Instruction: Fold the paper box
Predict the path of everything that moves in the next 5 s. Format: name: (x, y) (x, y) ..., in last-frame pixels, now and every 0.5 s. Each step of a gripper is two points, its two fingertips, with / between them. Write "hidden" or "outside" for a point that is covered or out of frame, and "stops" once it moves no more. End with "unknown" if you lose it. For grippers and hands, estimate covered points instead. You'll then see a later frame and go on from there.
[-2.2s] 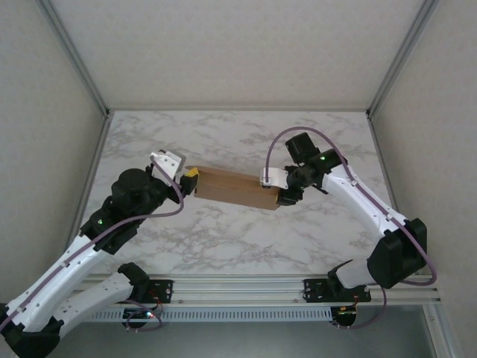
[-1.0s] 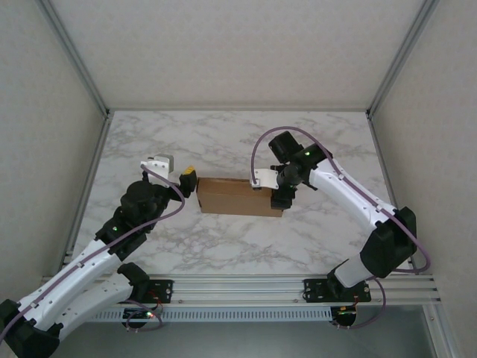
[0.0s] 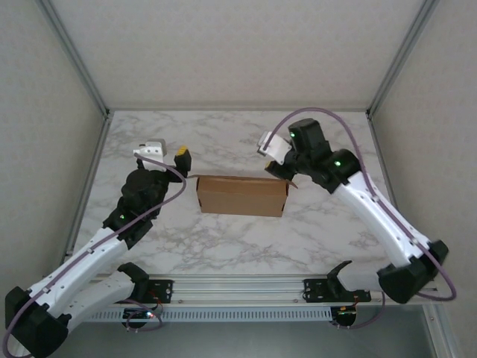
robot's left gripper: (157, 145)/(182, 146) (155, 143)/(176, 139) (160, 147)/(180, 144) (162, 147)/(182, 145) (162, 146)/(181, 145) (168, 147)/(188, 149) (179, 145)/(198, 161) (176, 162)/(191, 175) (168, 176)/(182, 188) (177, 184)/(183, 190) (184, 185)/(184, 185)
robot's right gripper: (269, 164)/(275, 152) (291, 185)/(301, 174) (290, 189)/(300, 179) (289, 189)/(296, 182) (292, 186)/(292, 186) (289, 186)/(289, 186) (288, 186)/(288, 186) (282, 186)/(282, 186) stops

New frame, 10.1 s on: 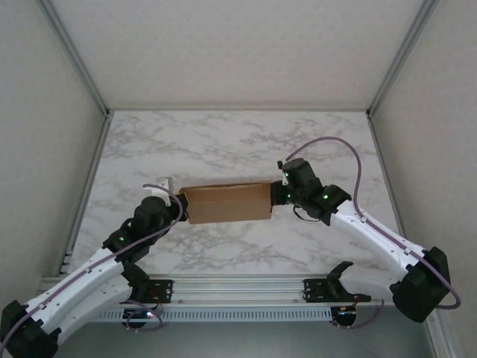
robot's left gripper: (183, 193)/(183, 193) (182, 195)/(182, 195) (182, 194)/(183, 194) (183, 194)/(183, 194) (183, 194)/(184, 194) (182, 196)/(182, 196) (178, 201)/(188, 200) (171, 190)/(181, 188) (171, 189)/(185, 183) (177, 204)/(185, 198) (180, 203)/(184, 199)
robot's right gripper: (273, 189)/(273, 189) (272, 192)/(279, 192) (274, 191)/(289, 191) (287, 178)/(287, 178) (257, 166)/(257, 166) (250, 185)/(250, 185) (251, 186)/(251, 186) (251, 187)/(251, 187) (251, 187)/(251, 187) (250, 187)/(250, 187) (243, 187)/(253, 187)

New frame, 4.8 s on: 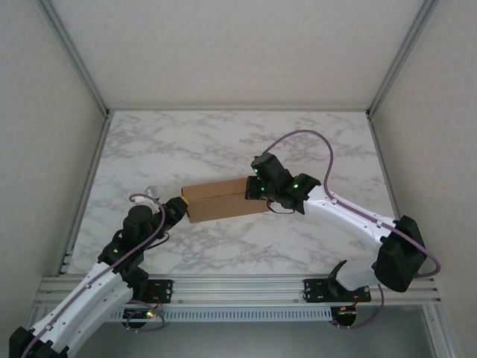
brown cardboard box: (226, 199) (226, 199) (227, 201) (229, 202) (229, 204) (228, 206) (227, 207) (228, 202) (233, 187) (237, 172) (239, 166)
robot's left gripper: (180, 204)/(184, 199) (178, 201)/(183, 197) (177, 201)/(183, 196) (181, 202)/(185, 198) (182, 226)/(188, 222) (177, 217)/(191, 208) (176, 202)/(189, 196) (186, 206)/(195, 201) (202, 174)/(213, 168) (202, 165)/(219, 158) (174, 134)/(199, 127)
robot's right gripper: (250, 187)/(250, 187) (255, 182)/(268, 182) (270, 181)/(277, 181) (272, 190)/(275, 190) (277, 217)/(279, 217) (274, 218)/(286, 218) (261, 214)/(275, 215) (260, 207)/(269, 209) (269, 179)/(279, 182) (268, 169)/(284, 173) (272, 144)/(300, 145)

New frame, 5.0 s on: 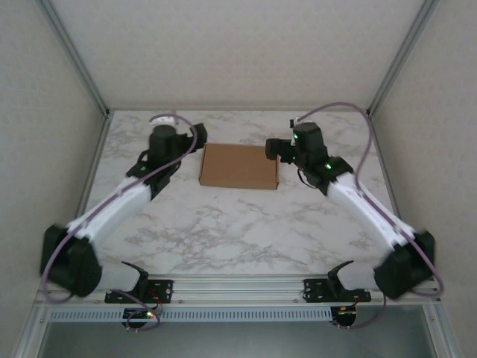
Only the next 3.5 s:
robot's left gripper: (173, 134)/(198, 126) (119, 179)/(143, 167) (119, 179)/(144, 169) (125, 173)/(150, 165) stops
robot's right gripper: (273, 143)/(300, 145) (293, 168)/(321, 164) (315, 180)/(341, 182) (312, 173)/(336, 175) stops

